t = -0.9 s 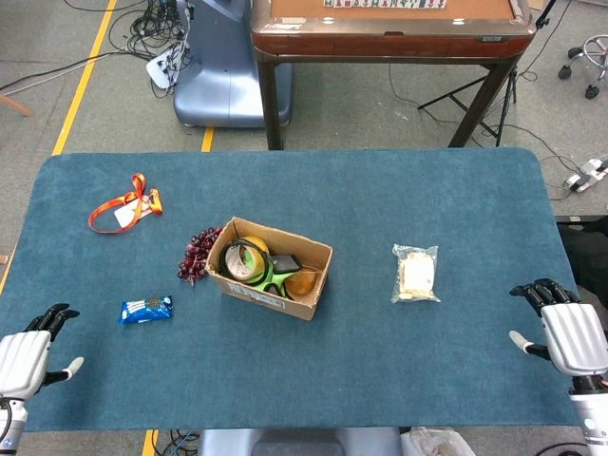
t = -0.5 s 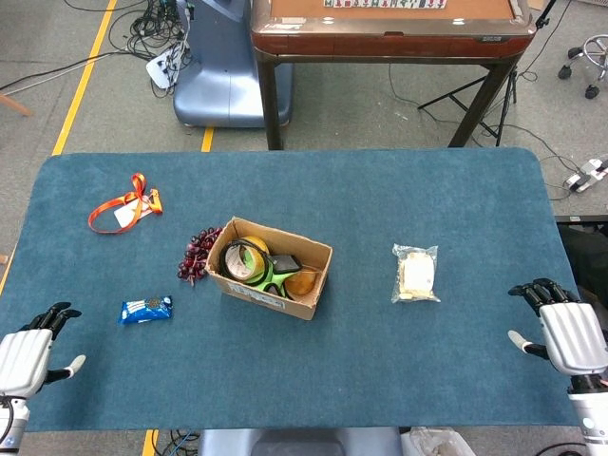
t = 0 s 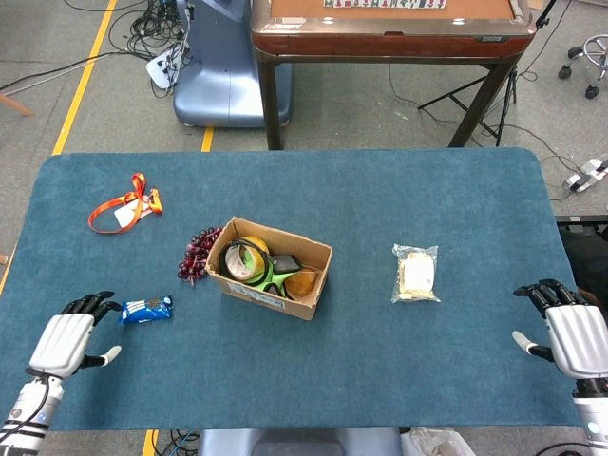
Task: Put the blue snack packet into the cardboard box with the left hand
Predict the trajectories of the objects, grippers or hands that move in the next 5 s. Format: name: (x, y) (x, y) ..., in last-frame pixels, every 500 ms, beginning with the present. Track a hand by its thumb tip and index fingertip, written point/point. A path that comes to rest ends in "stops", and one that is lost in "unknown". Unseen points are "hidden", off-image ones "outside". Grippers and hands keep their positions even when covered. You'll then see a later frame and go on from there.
blue snack packet: (146, 310) (146, 310) (146, 310) (146, 310) (146, 309) (144, 306) (131, 299) (128, 271) (185, 259) (229, 261) (251, 272)
left robot hand: (120, 349)/(122, 308) (144, 336)/(149, 294) (148, 332)/(152, 294) (145, 325)/(149, 297) (143, 321)/(147, 297) (142, 317)/(145, 294) (128, 312)/(132, 287) (126, 286)/(129, 257) (179, 272)/(186, 243) (220, 273)/(230, 243) (228, 285)/(241, 233)

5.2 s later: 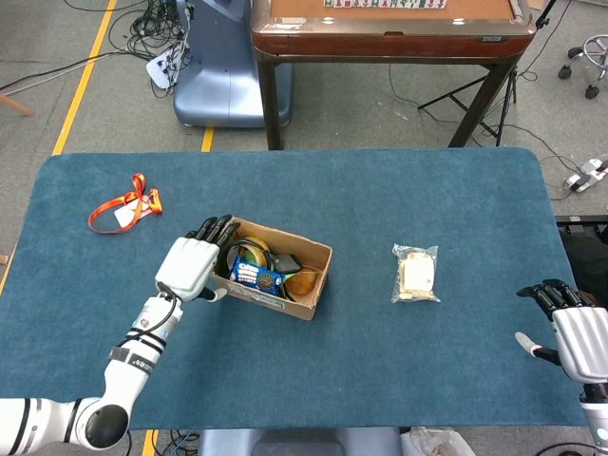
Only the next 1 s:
left robot hand: (225, 291)/(239, 224) (157, 330)/(168, 261) (104, 358)/(95, 290)

